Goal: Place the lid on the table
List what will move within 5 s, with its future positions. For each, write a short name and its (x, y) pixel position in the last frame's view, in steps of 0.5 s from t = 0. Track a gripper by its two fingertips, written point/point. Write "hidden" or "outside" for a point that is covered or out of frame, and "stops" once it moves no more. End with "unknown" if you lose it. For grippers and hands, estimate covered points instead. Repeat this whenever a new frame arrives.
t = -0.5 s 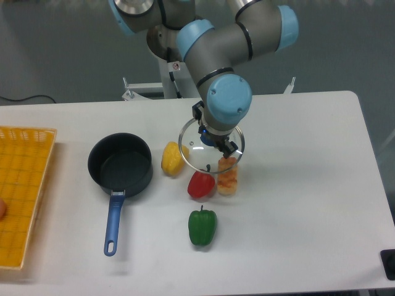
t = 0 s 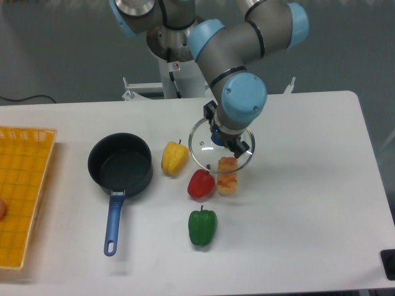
glass lid with blue knob: (222, 145) (239, 148) (256, 152) (267, 160) (275, 169) (278, 177) (278, 181) stops
gripper: (227, 144)/(215, 129) (245, 145)/(233, 130) (261, 150)/(249, 135) (277, 161)/(266, 146) (281, 170)/(270, 155) (283, 178)/(272, 163) (283, 181)/(272, 167) (282, 183)/(272, 168) (282, 184)/(272, 169) (286, 188)/(269, 162) (287, 183)/(269, 157)

